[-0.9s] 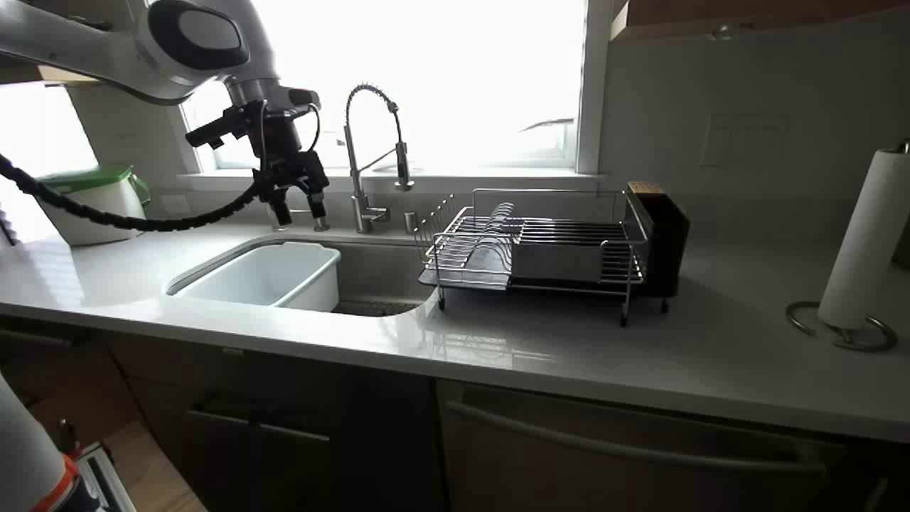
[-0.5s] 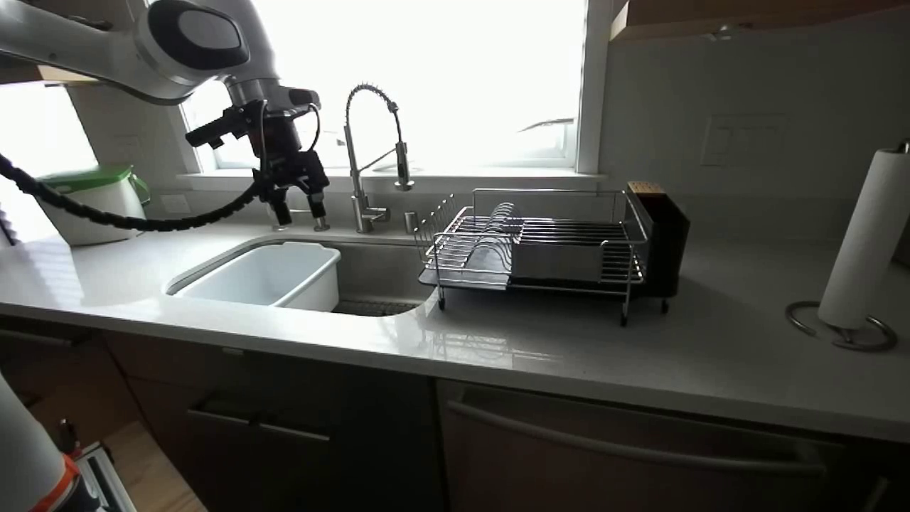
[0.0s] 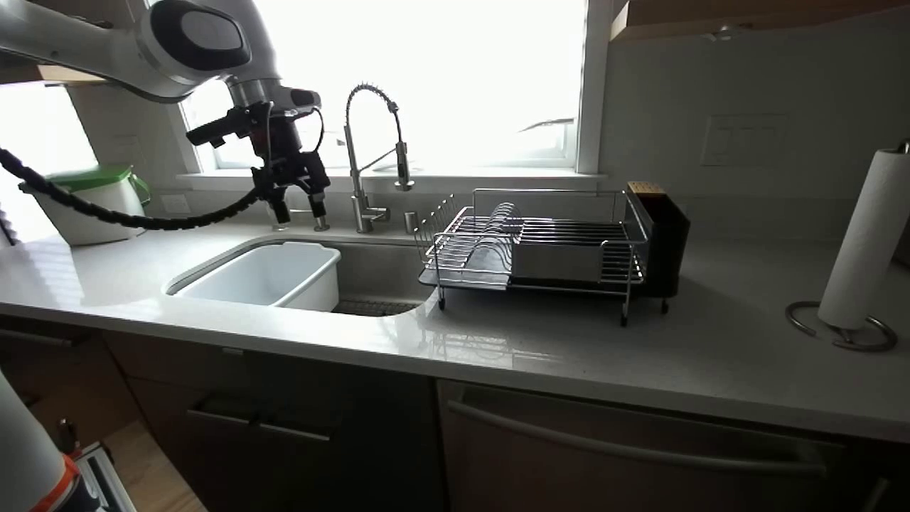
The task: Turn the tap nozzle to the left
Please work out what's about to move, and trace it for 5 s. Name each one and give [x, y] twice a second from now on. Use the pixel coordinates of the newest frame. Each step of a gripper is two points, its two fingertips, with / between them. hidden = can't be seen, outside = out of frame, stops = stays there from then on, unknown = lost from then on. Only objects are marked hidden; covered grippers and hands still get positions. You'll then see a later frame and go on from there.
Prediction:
metal spring tap nozzle: [378, 142] [378, 142] [378, 142] [378, 142] [378, 142] [378, 142] [378, 142] [378, 142] [377, 142] [370, 143] [360, 143]
gripper: [320, 218]/[287, 224] [355, 206]/[315, 207] [384, 191]/[344, 191] [392, 178]/[355, 180] [392, 178]/[354, 179] [408, 158]/[375, 168] [420, 150]/[391, 163] [417, 150]/[389, 160] [405, 154]/[377, 162] [384, 150]/[354, 150] [357, 143]/[327, 134]

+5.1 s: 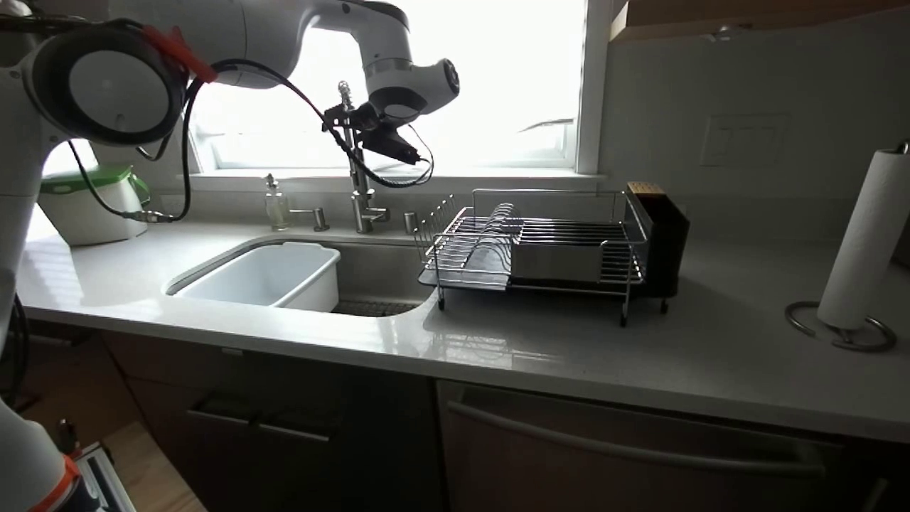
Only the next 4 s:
metal spring tap nozzle: [357, 144] [349, 145] [338, 145] [330, 145] stops
gripper: [354, 142]/[323, 131] [336, 140]/[303, 126] [317, 141]/[282, 126] [301, 150]/[265, 135] [291, 151]/[254, 138] [317, 144]/[280, 137] [330, 136]/[289, 130] stops

